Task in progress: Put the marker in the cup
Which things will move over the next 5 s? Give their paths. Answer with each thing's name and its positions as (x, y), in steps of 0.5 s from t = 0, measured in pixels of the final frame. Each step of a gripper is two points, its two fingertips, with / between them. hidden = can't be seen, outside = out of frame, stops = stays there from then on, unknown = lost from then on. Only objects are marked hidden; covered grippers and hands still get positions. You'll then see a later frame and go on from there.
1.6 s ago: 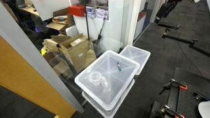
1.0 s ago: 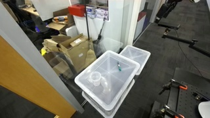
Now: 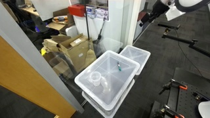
gripper: (149, 22)/(141, 25) (141, 32)/(132, 35) (136, 41)/(127, 44) (131, 48)/(123, 51) (130, 53)/(122, 55) (128, 57)/(121, 60) (125, 60)/(118, 62) (126, 60)/(118, 62) (126, 62)/(119, 64) (123, 64)/(116, 65) (122, 64)/(115, 65)

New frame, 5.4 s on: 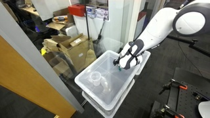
green marker: (119, 66) (119, 66) (118, 66) (115, 64) (112, 61) (109, 59) (106, 59) (102, 62) (97, 64) (92, 65) (91, 68)
gripper: (121, 64)/(115, 65) (120, 64)/(116, 65) (118, 64)/(117, 65) (115, 63)/(114, 63) (112, 60)/(110, 61) (109, 56)/(108, 57) (106, 57)/(104, 57) (103, 60)/(101, 61) (98, 61)/(97, 62) (93, 62)/(91, 63) (90, 66)/(89, 67)

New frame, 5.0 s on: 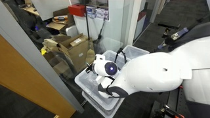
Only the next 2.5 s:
green marker: (91, 68) (92, 72) (93, 76) (94, 78) stops
gripper: (90, 66)/(89, 67) (92, 69)/(91, 71) (94, 67)/(88, 72) (92, 62)/(84, 68) (93, 55)/(84, 60) (93, 50)/(83, 55)

